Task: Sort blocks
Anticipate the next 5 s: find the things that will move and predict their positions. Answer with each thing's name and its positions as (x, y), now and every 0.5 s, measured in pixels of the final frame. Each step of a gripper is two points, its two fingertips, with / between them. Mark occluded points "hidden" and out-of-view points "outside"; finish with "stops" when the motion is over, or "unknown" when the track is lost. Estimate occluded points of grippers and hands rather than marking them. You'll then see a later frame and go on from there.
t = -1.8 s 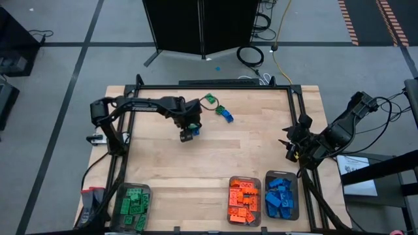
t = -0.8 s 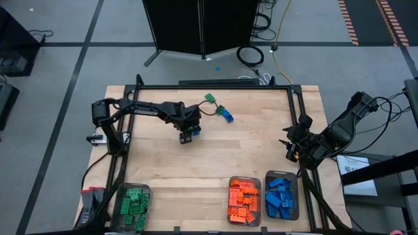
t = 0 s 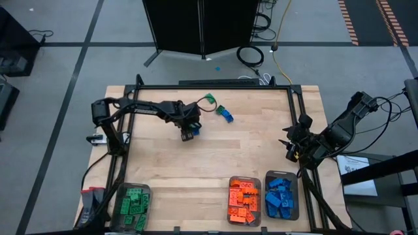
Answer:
green brick: (193, 126) (194, 124) (178, 134) (152, 185) (145, 196) (138, 207) (137, 210) stops
robot's left gripper: (188, 124)/(190, 130) (188, 124)/(189, 126) (170, 135)/(172, 137) (144, 183)/(146, 186) (122, 210)/(123, 214) (120, 208)/(122, 220) (159, 160)/(167, 169) (179, 103)/(185, 113) (184, 104)/(189, 112) (187, 111)/(187, 120) (186, 115)/(186, 124)

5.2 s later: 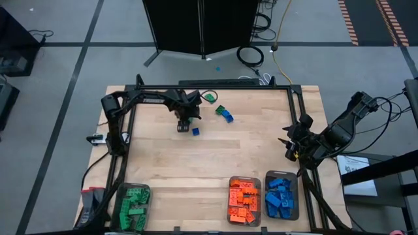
green brick: (187, 118) (181, 123) (172, 130) (156, 168) (142, 195) (137, 202) (135, 205) stops
robot's left gripper: (185, 118)/(185, 125) (188, 114)/(188, 119) (169, 129)/(172, 133) (152, 167)/(154, 172) (135, 194)/(138, 199) (125, 212)/(127, 218) (126, 201)/(131, 213) (155, 151)/(165, 158) (200, 93)/(208, 101) (204, 78)/(211, 83) (214, 76)/(220, 82)

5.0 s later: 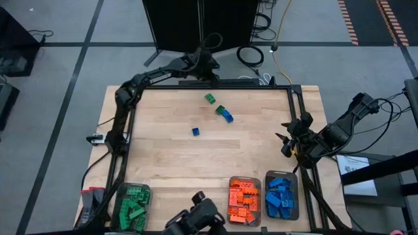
green brick: (210, 99) (210, 99) (210, 99) (210, 99) (210, 99) (210, 99) hidden hidden hidden (159, 174) (142, 197)
robot's left gripper: (214, 75)/(220, 81) (213, 87)/(210, 95) (215, 93)/(210, 100) (213, 93)/(207, 100) (213, 98)/(208, 104) (209, 97)/(207, 100) (205, 93)/(205, 97) (188, 98)/(190, 103) (174, 129)/(177, 134) (157, 168)/(160, 174) (130, 186)/(134, 191)

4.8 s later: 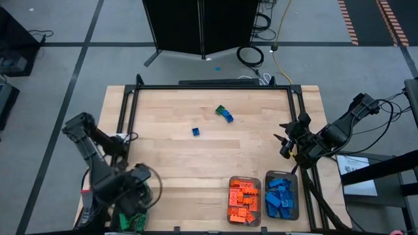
green brick: (142, 197) hidden hidden hidden hidden (130, 204) stops
robot's left gripper: (140, 180)/(143, 185) (116, 191)/(121, 195) (127, 200)/(131, 203) (131, 195)/(135, 198) (127, 202)/(138, 210) (148, 162)/(160, 164) (175, 111)/(186, 121) (193, 116)/(197, 128) (194, 121)/(196, 133) (196, 124)/(198, 135) (194, 129)/(196, 139)

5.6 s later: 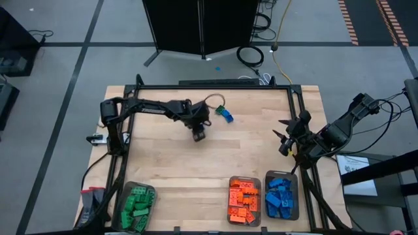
small blue brick: hidden hidden hidden (246, 86) (247, 91) (248, 96) (248, 99) (256, 96) (270, 107) (274, 145) (278, 183)
robot's left gripper: (198, 128)/(200, 132) (229, 97)/(232, 101) (245, 86)/(246, 90) (250, 90)/(250, 94) (251, 95)/(250, 99) (251, 98)/(251, 102) (251, 101)/(251, 105) (251, 99)/(250, 106) (242, 95)/(244, 103) (234, 96)/(239, 105) (235, 102)/(239, 112)
robot's right gripper: (273, 130)/(278, 121) (272, 118)/(279, 110) (267, 109)/(273, 97) (249, 107)/(255, 96) (249, 104)/(255, 93) (245, 102)/(251, 90) (240, 99)/(243, 93) (245, 95)/(248, 88) (270, 108)/(272, 101) (279, 160)/(279, 155) (279, 188)/(278, 183)

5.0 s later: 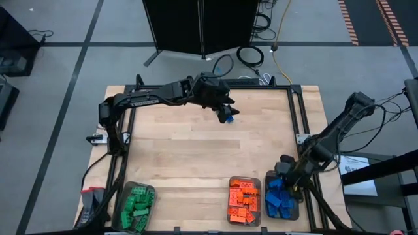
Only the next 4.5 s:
small blue brick: (278, 183) (274, 190) stops
small blue brick: (229, 119) (229, 119) (229, 119) (229, 119) (229, 119) (229, 119) hidden (202, 139) (195, 147) (195, 147)
robot's left gripper: (235, 102)/(239, 112) (232, 108)/(234, 120) (232, 109)/(231, 121) (232, 114)/(229, 125) (231, 114)/(228, 125) (232, 114)/(230, 124) (234, 114)/(233, 125) (229, 119)/(233, 128) (224, 123)/(227, 134) (201, 126)/(202, 138)
robot's right gripper: (279, 188)/(278, 183) (277, 195)/(279, 182) (276, 199)/(279, 185) (275, 198)/(278, 184) (273, 196)/(277, 183) (273, 196)/(276, 183) (273, 196)/(276, 183) (273, 196)/(276, 182) (273, 194)/(276, 180) (272, 192)/(275, 178)

